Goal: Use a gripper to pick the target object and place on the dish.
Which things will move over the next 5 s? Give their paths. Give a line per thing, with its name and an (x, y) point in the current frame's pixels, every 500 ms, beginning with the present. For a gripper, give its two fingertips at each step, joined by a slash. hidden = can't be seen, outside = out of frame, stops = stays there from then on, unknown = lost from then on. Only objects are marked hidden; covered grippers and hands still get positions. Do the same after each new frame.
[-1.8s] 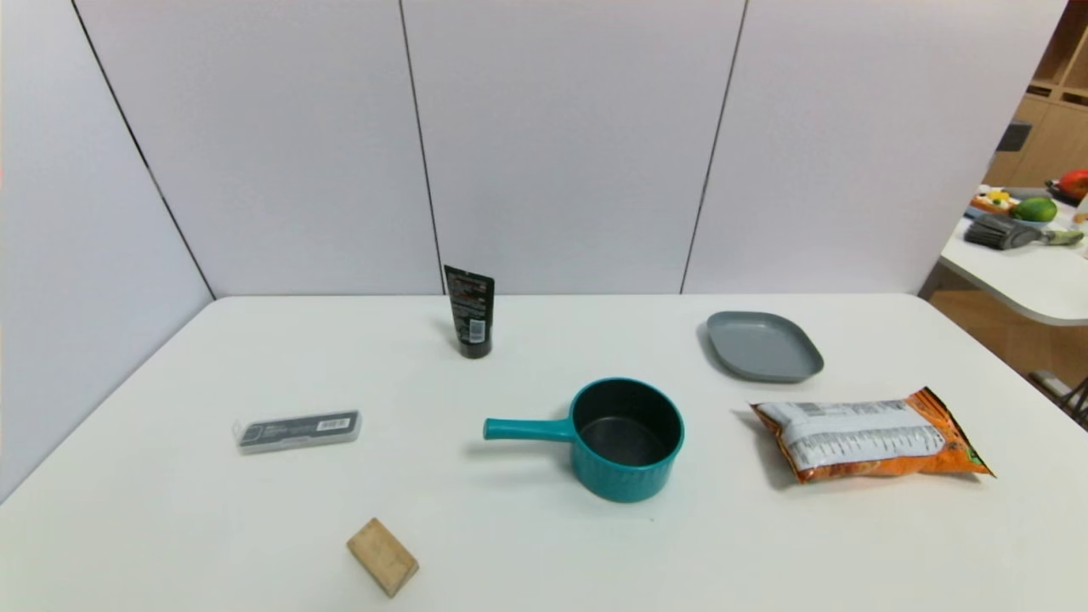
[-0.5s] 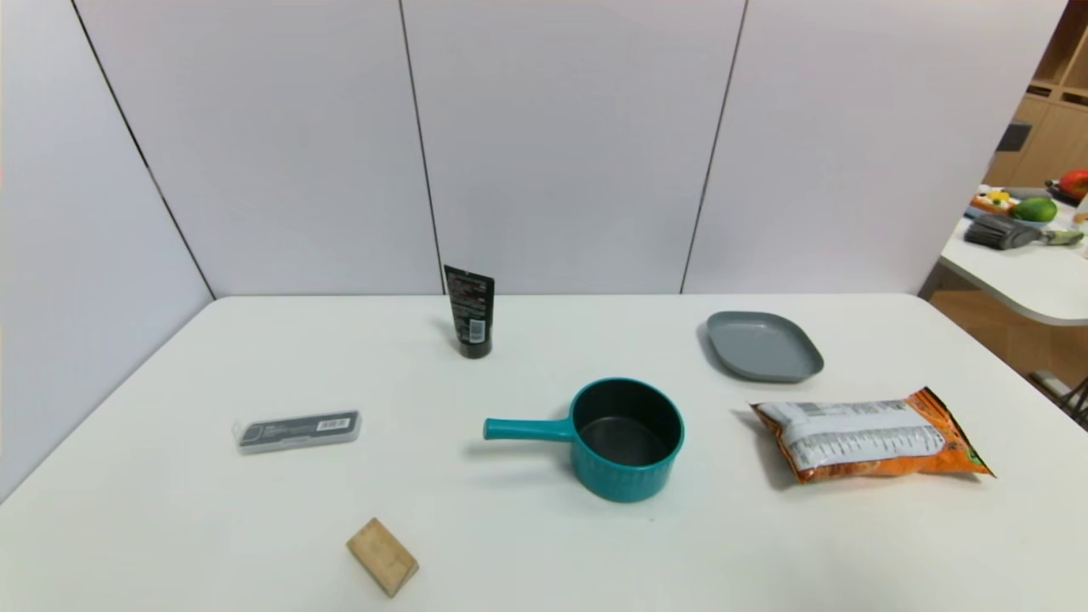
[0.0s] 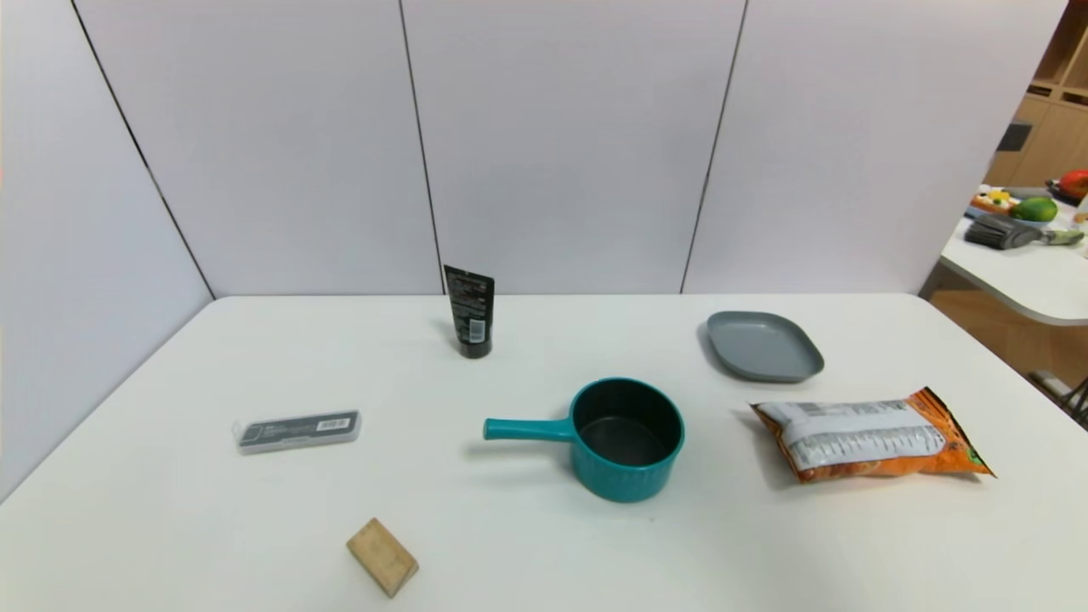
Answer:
robot's right gripper: outside (754, 101)/(839, 68) (680, 337)/(736, 273) (641, 455)/(689, 365) (565, 486)/(617, 402) (550, 505)/(601, 430) (552, 507)/(602, 439) (551, 515)/(601, 449) (564, 499)/(593, 460) (580, 487)/(583, 483) (580, 477)/(583, 472)

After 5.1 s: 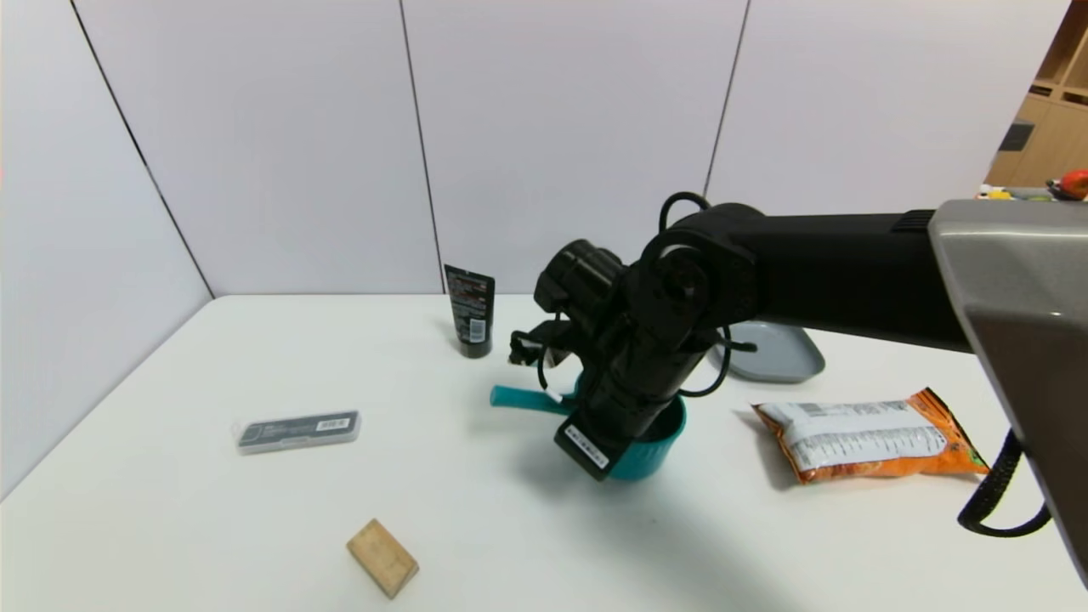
teal saucepan: (615, 420) (680, 368) (744, 315) (782, 288) (767, 309) (758, 316) (752, 324) (769, 329) stops
robot's right gripper: (578, 451)/(582, 447) (612, 339)/(616, 335) (701, 291)/(705, 289) (738, 298)/(742, 296) (722, 318)/(726, 316) (717, 321)/(721, 319) (711, 323)/(739, 310) (715, 305)/(766, 281) (758, 218)/(833, 186) (892, 138)/(1004, 105) outside

